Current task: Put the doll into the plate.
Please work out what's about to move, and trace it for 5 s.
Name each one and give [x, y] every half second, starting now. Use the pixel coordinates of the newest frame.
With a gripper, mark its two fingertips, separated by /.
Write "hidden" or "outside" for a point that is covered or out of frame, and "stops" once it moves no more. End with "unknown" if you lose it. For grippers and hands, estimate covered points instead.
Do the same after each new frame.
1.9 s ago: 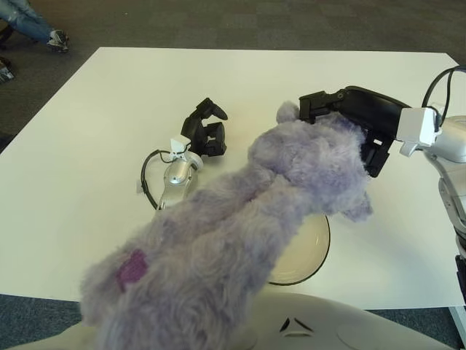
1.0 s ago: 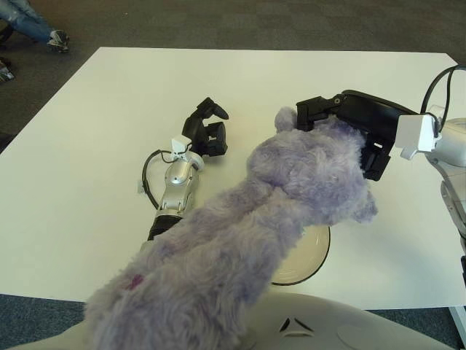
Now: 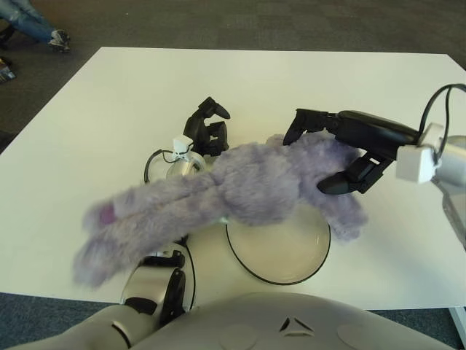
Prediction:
purple plush bunny: [244, 195] [250, 187] [248, 186] [248, 186] [248, 186] [248, 185] [246, 183] [247, 184] [246, 184] stops
right gripper: [317, 187]/[284, 144] [325, 182]/[282, 130] [329, 189]/[282, 134] [330, 189]/[282, 134] [330, 189]/[283, 134] [330, 186]/[286, 131] [327, 178]/[297, 124] [318, 182]/[299, 126] [315, 183]/[295, 126] [313, 184]/[293, 125] [312, 183]/[297, 129]

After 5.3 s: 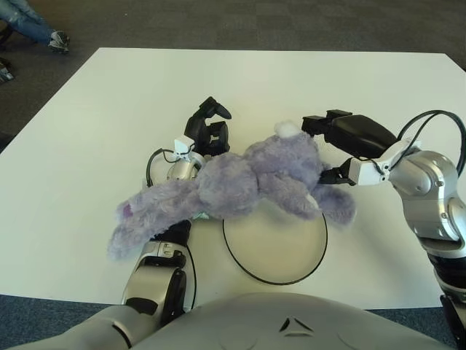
right gripper: [315, 180]/[303, 133] [319, 173]/[309, 137] [323, 167]/[315, 142] [326, 160]/[320, 145] [327, 156]/[323, 141] [329, 151]/[326, 138] [325, 150]/[324, 137] [321, 160]/[312, 137] [329, 176]/[301, 133] [335, 183]/[296, 129] [336, 187]/[294, 127]

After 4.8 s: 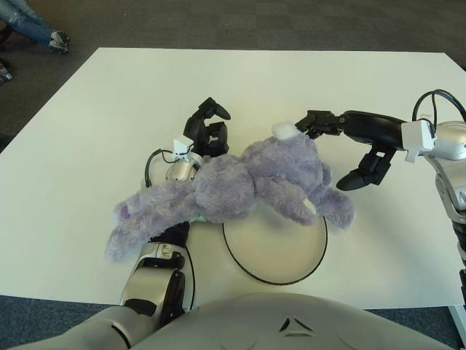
purple plush bunny: [242, 189] [242, 189] [241, 189] [239, 190] [238, 191] [238, 191] [239, 192] [240, 192] [243, 189] [248, 183] [251, 180]
right gripper: [336, 186]/[294, 128] [336, 189]/[293, 127] [323, 196]/[291, 130] [308, 204]/[289, 135] [303, 202]/[287, 135] [303, 199]/[288, 135] [303, 193]/[291, 134] [303, 191]/[295, 133] [305, 188]/[300, 132] [308, 183]/[306, 125] [312, 180]/[310, 123]

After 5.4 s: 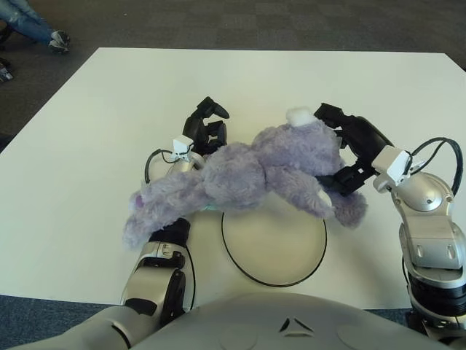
purple plush bunny: [253, 177] [258, 187] [262, 198] [262, 209] [260, 215] [257, 223] [257, 226] [256, 228] [253, 234] [252, 237] [252, 238]
right gripper: [315, 178]/[313, 121] [323, 184]/[315, 125] [333, 195]/[320, 131] [336, 204]/[320, 136] [336, 211]/[318, 140] [337, 217]/[315, 144] [338, 220]/[314, 146] [341, 223]/[311, 152] [347, 225]/[307, 161] [356, 225]/[306, 163] [364, 217]/[310, 157]

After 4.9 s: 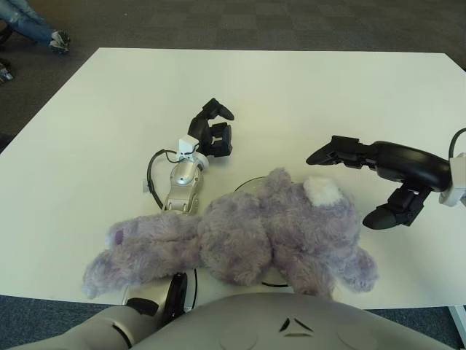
right gripper: [363, 223]/[306, 162] [369, 190]/[326, 138] [375, 157]/[345, 115] [380, 126]/[364, 94] [382, 114]/[370, 96] [372, 115]/[365, 108] [362, 119]/[356, 117] [362, 119]/[355, 118] [362, 119]/[355, 118] [340, 133]/[342, 128] [355, 124]/[358, 117]

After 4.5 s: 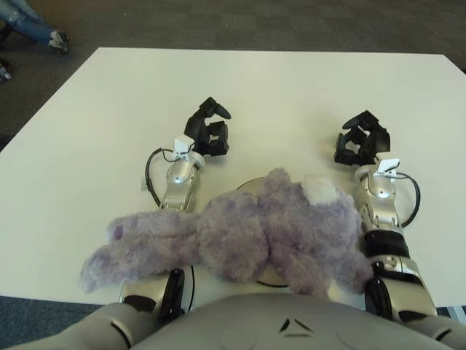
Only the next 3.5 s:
left gripper: [224, 123]/[230, 118] [222, 122]/[228, 118] [220, 122]/[226, 118] [219, 122]/[224, 117] [217, 121]/[221, 116] stops
right gripper: [340, 133]/[342, 128] [355, 124]/[358, 117] [360, 121]/[362, 117] [358, 126]/[360, 123] [346, 137]/[352, 130] [343, 139]/[348, 132] [340, 142]/[344, 134] [339, 142]/[343, 135]

